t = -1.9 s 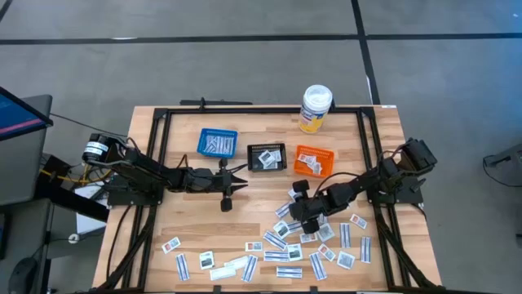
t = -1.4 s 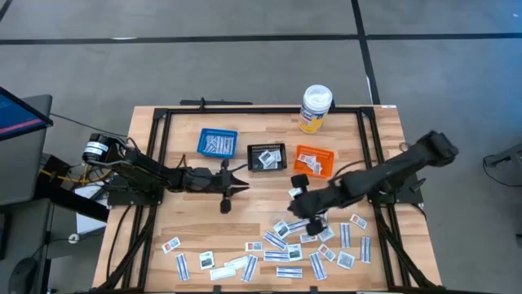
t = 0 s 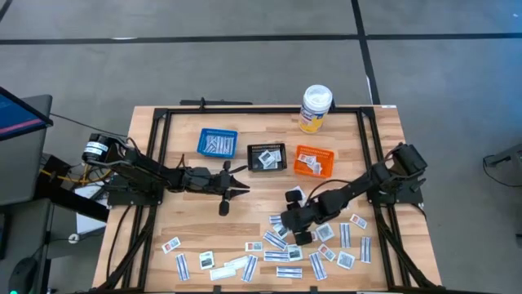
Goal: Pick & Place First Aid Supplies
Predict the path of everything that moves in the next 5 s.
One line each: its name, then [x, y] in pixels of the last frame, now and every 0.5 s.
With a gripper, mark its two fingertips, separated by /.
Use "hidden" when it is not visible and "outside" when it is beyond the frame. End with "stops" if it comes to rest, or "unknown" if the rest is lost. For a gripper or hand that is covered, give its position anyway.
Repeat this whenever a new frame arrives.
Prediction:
blue-striped bandage packet: [281, 219] [281, 218] [281, 215] [281, 215] [281, 215] [281, 216] [281, 215] [276, 205] [269, 206] [262, 208] [255, 203]
robot's left gripper: [250, 188]/[250, 191] [250, 188]/[250, 191] [250, 188]/[250, 191] [250, 188]/[250, 191] [250, 188]/[250, 191] [250, 188]/[250, 191] [250, 188]/[250, 191] [251, 193]/[251, 197] [256, 183]/[254, 194] [254, 193]/[251, 204] [254, 197]/[251, 207]
robot's right gripper: [287, 226]/[285, 218] [287, 220]/[286, 218] [285, 212]/[285, 212] [285, 214]/[285, 213] [287, 222]/[285, 215] [286, 220]/[286, 216] [285, 216]/[285, 216] [277, 207]/[277, 207] [261, 202]/[261, 202] [260, 207]/[260, 207] [257, 203]/[257, 203]

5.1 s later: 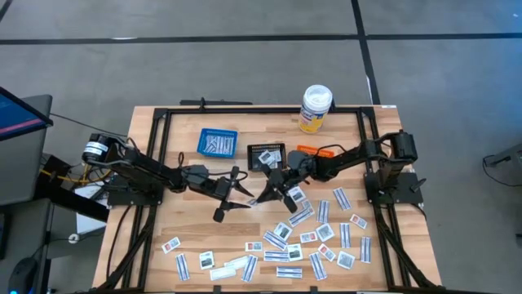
blue-striped bandage packet: [254, 202] [254, 198] [251, 197] [252, 193] [253, 191] [254, 190] [254, 189] [248, 178] [242, 167] [219, 140] hidden
robot's left gripper: [254, 197]/[251, 207] [254, 198]/[254, 198] [253, 198]/[253, 198] [255, 192]/[255, 192] [255, 190]/[255, 190] [255, 189]/[255, 189] [254, 189]/[254, 189] [253, 187]/[253, 187] [250, 174]/[250, 174] [219, 132]/[219, 132] [220, 141]/[220, 141]
robot's right gripper: [257, 203]/[257, 202] [255, 201]/[255, 200] [257, 204]/[253, 197] [253, 197]/[250, 188] [253, 194]/[253, 193] [255, 196]/[255, 194] [256, 195]/[256, 194] [257, 195]/[257, 195] [258, 193]/[258, 190] stops

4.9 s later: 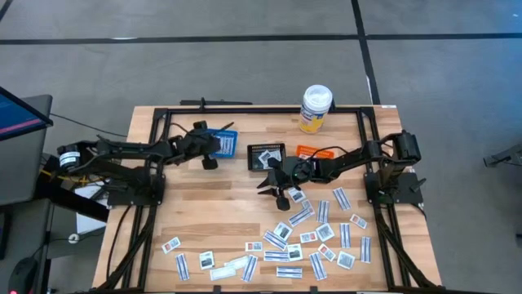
small red and white packet: [171, 245] [171, 245] [171, 245] [171, 245] [171, 245] [171, 245] hidden hidden [213, 219] [213, 218] [217, 213]
robot's left gripper: [219, 140]/[220, 140] [224, 141]/[224, 143] [237, 161]/[237, 165] [235, 209]/[234, 214] [203, 223]/[204, 228] [165, 238]/[168, 243] [166, 244]/[168, 247] [183, 242]/[183, 242] [210, 211]/[210, 211] [210, 213]/[211, 221] [214, 210]/[214, 210]
robot's right gripper: [258, 194]/[257, 189] [258, 194]/[257, 189] [258, 194]/[257, 189] [260, 208]/[258, 201] stops

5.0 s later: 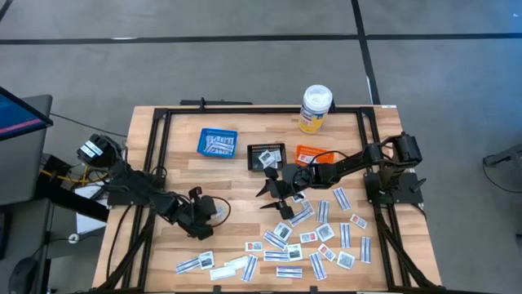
small red and white packet: [217, 213] [237, 191] [245, 178] [251, 177] [254, 177] [256, 176] [257, 187] [256, 188] [258, 189] stops
robot's left gripper: [214, 210]/[214, 210] [238, 192]/[238, 192] [244, 177]/[244, 177] [251, 179]/[251, 179] [252, 178]/[252, 178] [252, 176]/[253, 179] [255, 181]/[256, 190] [256, 187]/[257, 194] [256, 187]/[257, 191] stops
robot's right gripper: [260, 209]/[256, 198] [254, 199]/[253, 188] [252, 185]/[253, 175] [251, 178]/[253, 171] [253, 177]/[253, 175] [255, 177]/[255, 177] [256, 186]/[256, 186] [257, 186]/[257, 186] [255, 190]/[255, 190] [257, 189]/[257, 188] [259, 181]/[259, 181]

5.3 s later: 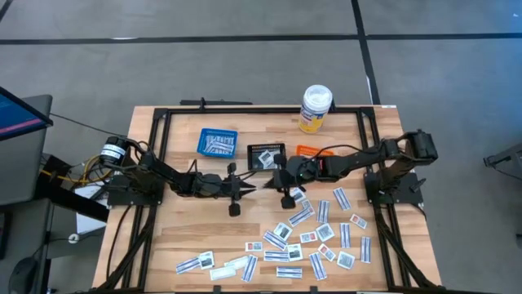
robot's right gripper: [263, 187]/[263, 187] [258, 193]/[258, 193] [258, 193]/[258, 193] [260, 189]/[260, 189] [263, 188]/[263, 188] [260, 195]/[260, 195] [261, 192]/[261, 192] [260, 190]/[260, 190] [259, 190]/[259, 190] [261, 186]/[261, 186] [269, 175]/[269, 175]

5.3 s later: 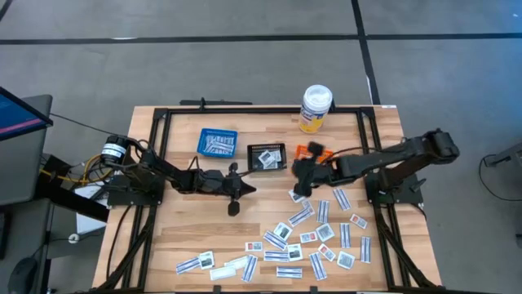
small red and white packet: hidden hidden hidden [305, 165] [305, 165] [304, 161] [303, 158] [302, 155] stops
orange plastic basket: [314, 161] [314, 161] [314, 161] [314, 161] [314, 161] [310, 157] [308, 154] stops
robot's right gripper: [294, 164]/[294, 164] [314, 162]/[315, 162] [306, 164]/[309, 161] [304, 182]/[306, 178] [309, 190]/[311, 187] [302, 190]/[304, 188] [297, 192]/[299, 190] [296, 190]/[299, 188] [296, 192]/[298, 189] [295, 194]/[298, 192] [295, 196]/[297, 194]

